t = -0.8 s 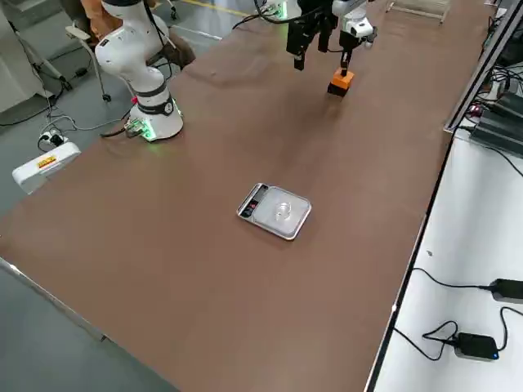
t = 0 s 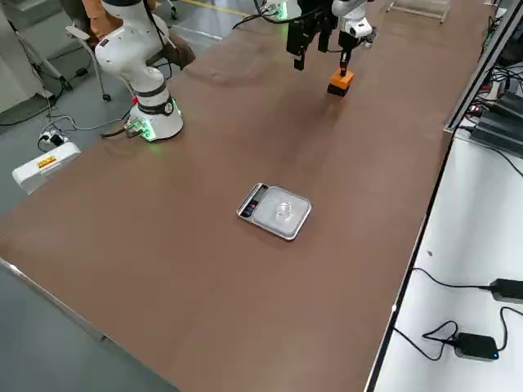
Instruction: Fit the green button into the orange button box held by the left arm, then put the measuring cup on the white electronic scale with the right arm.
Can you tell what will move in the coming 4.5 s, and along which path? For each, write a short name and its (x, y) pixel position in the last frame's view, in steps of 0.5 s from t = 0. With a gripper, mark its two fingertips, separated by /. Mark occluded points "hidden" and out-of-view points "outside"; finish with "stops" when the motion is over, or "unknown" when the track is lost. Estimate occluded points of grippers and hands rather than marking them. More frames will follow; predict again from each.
robot's left gripper: (343, 73)/(343, 73) (344, 73)/(344, 73) (344, 73)/(344, 73) (345, 72)/(345, 72) (357, 58)/(358, 57) (391, 14)/(389, 5) outside outside outside outside

